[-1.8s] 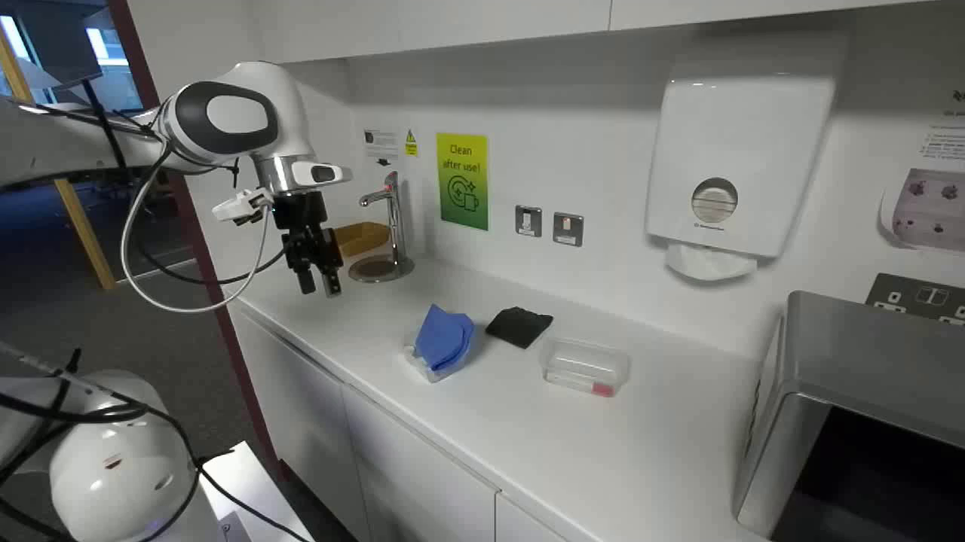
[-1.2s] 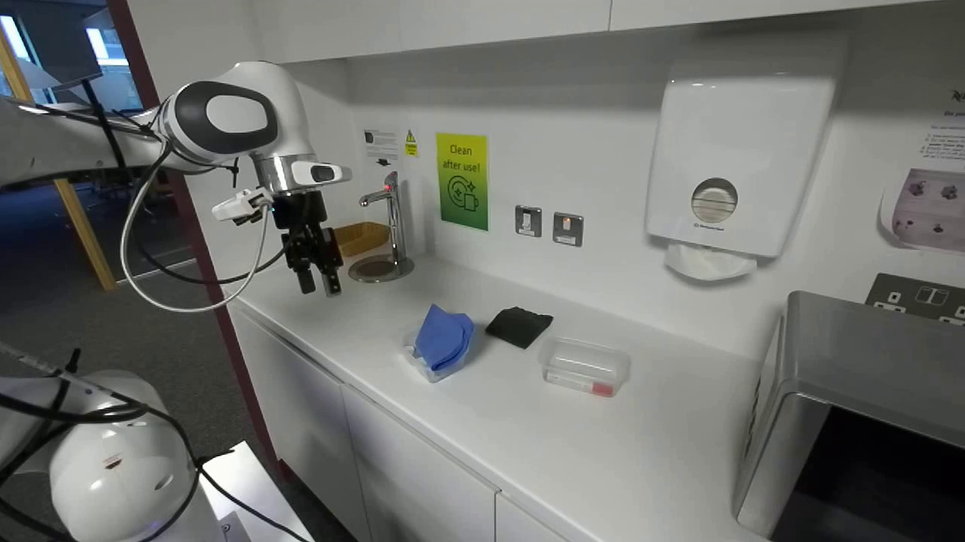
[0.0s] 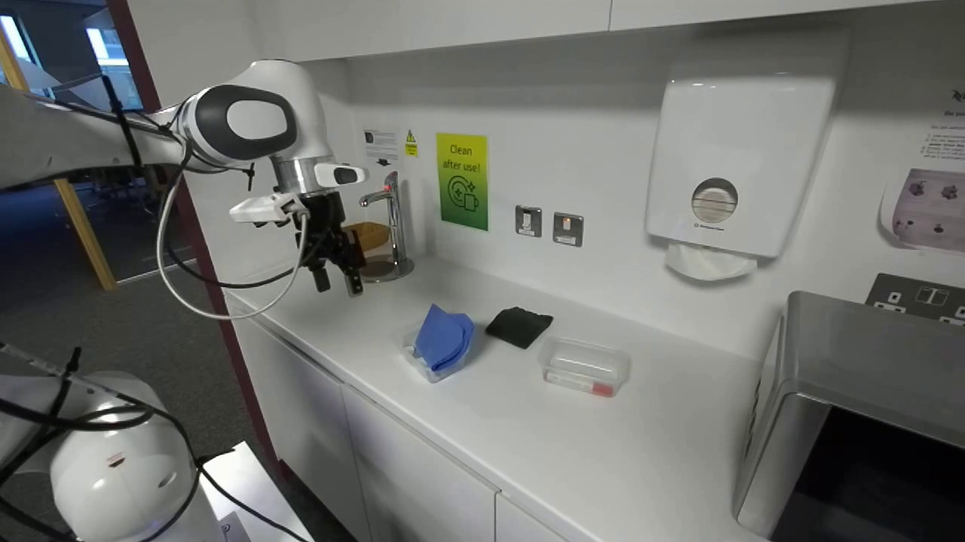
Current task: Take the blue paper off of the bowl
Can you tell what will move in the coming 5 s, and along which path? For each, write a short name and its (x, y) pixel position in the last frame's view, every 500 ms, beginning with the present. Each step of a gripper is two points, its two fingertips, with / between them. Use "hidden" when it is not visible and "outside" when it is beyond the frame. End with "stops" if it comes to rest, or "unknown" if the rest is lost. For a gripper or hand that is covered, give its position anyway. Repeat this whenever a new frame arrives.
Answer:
gripper: (358, 296)/(327, 291) (421, 300)/(399, 284) (457, 292)/(451, 272) (468, 277)/(474, 255) (467, 278)/(474, 256) (472, 319)/(494, 296) (458, 330)/(488, 316) (443, 311)/(473, 308) (444, 312)/(475, 309) (444, 321)/(473, 320) (436, 319)/(462, 322)

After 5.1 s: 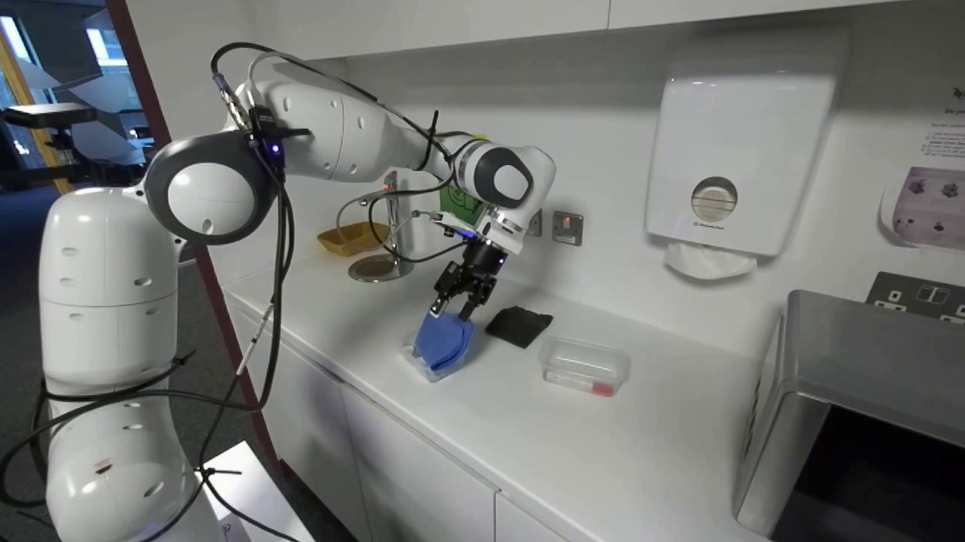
blue paper: (442, 339) (442, 339) (442, 339) (441, 339) (440, 339) (438, 339) (435, 334) (428, 321) (422, 309) (412, 297) (404, 297)
gripper: (437, 319)/(462, 322) (446, 318)/(472, 323) (451, 316)/(477, 320) (461, 328)/(484, 328) (465, 330)/(487, 328) (444, 329)/(465, 327) (437, 336)/(447, 336) (441, 331)/(442, 331) (429, 310)/(430, 310) (417, 290)/(418, 290) (412, 291)/(412, 291)

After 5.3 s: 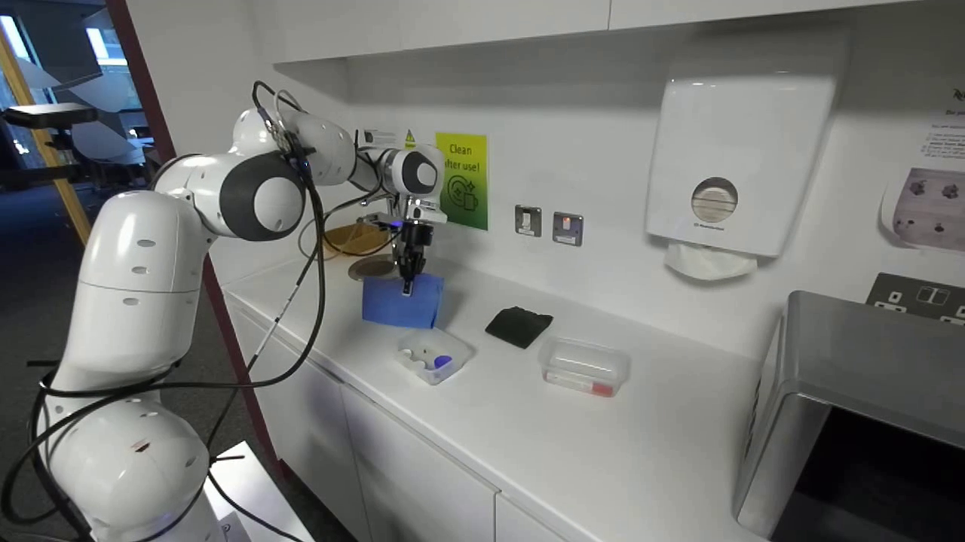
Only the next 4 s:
blue paper: (401, 301) (400, 305) (397, 309) (390, 316) (387, 324) (389, 334) stops
gripper: (408, 297)/(409, 296) (407, 303)/(407, 303) (405, 301)/(405, 301) (397, 311)/(396, 312) (389, 308)/(382, 306) (391, 299)/(378, 287) (371, 288)/(365, 275) (353, 293)/(352, 281) (351, 289)/(352, 276)

